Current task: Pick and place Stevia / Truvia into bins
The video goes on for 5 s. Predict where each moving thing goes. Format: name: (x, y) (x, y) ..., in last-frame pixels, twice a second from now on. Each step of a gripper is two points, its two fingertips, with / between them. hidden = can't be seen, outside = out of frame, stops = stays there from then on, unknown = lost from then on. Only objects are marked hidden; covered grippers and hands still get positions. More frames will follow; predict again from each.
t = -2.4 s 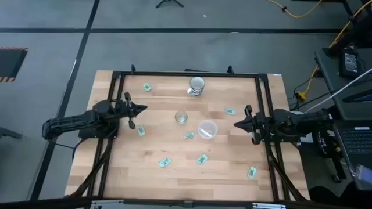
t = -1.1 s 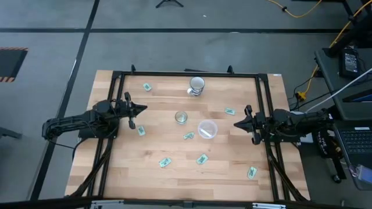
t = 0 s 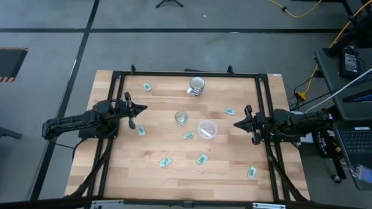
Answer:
robot's left gripper: (147, 107)/(147, 107) (147, 107)/(147, 107) (147, 107)/(147, 107) (147, 107)/(147, 107) (147, 107)/(147, 107) (147, 107)/(147, 107) (147, 107)/(147, 107) (147, 105)/(147, 105) (147, 106)/(147, 106) (148, 100)/(148, 100) (152, 96)/(152, 96)
robot's right gripper: (234, 125)/(234, 125) (234, 125)/(234, 125) (234, 125)/(234, 125) (234, 125)/(234, 125) (234, 125)/(234, 125) (234, 125)/(234, 125) (234, 125)/(234, 125) (234, 125)/(234, 125) (234, 116)/(234, 116) (237, 103)/(237, 103) (225, 102)/(225, 102)

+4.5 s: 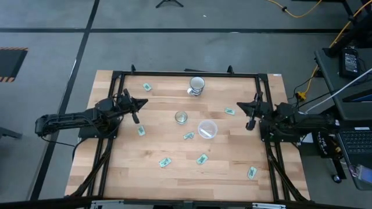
robot's left gripper: (148, 100)/(148, 100) (152, 96)/(152, 96) (154, 96)/(154, 96) (151, 93)/(151, 93) (145, 88)/(148, 91) (145, 88)/(150, 92) stops
robot's right gripper: (237, 103)/(237, 103) (225, 102)/(225, 102) (222, 101)/(222, 101) stops

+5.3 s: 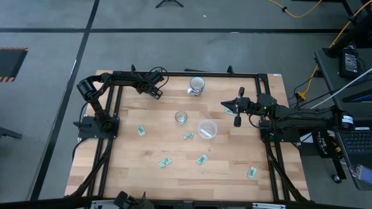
green sweetener packet: hidden hidden hidden hidden hidden hidden hidden hidden (161, 108) (163, 111) (168, 114)
robot's left gripper: (147, 87)/(152, 90) (146, 88)/(151, 91) (146, 87)/(151, 91) (148, 89)/(149, 90) (149, 90)/(149, 90) (152, 87)/(152, 87) (154, 85)/(154, 85) (155, 89)/(155, 89) (158, 105)/(158, 105) (160, 112)/(160, 112) (163, 115)/(163, 115)

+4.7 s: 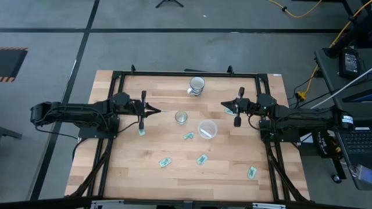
green sweetener packet: (164, 111) (170, 116) (178, 117) (181, 116) stops
robot's left gripper: (161, 111)/(161, 111) (168, 116)/(168, 116) (178, 119)/(178, 119) (178, 118)/(178, 118) (178, 117)/(178, 117) (180, 117)/(180, 118) (180, 115)/(180, 118) (175, 109)/(175, 112) (163, 108)/(163, 110) (159, 114)/(159, 114) (157, 117)/(157, 117)

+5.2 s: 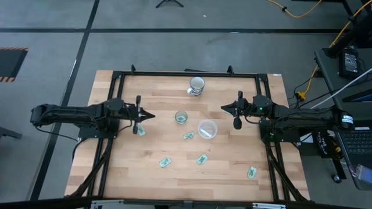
robot's left gripper: (155, 116)/(155, 116) (152, 116)/(152, 116) (152, 109)/(152, 109) stops
robot's right gripper: (221, 108)/(221, 108) (221, 109)/(221, 109) (223, 107)/(223, 107) (221, 105)/(221, 105) (224, 105)/(224, 105) (224, 107)/(227, 105) (223, 108)/(229, 105) (223, 111)/(229, 108) (222, 113)/(228, 110) stops

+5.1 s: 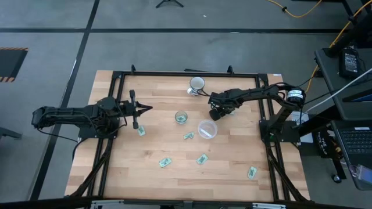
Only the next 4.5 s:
green sweetener packet: (230, 111) (229, 111) (228, 111) hidden hidden (210, 120) (208, 127) hidden hidden hidden
robot's right gripper: (223, 113)/(226, 111) (224, 111)/(224, 111) (222, 113)/(222, 113) (219, 109)/(219, 109) (218, 111)/(218, 111) (211, 122)/(211, 122) (208, 130)/(208, 130) stops

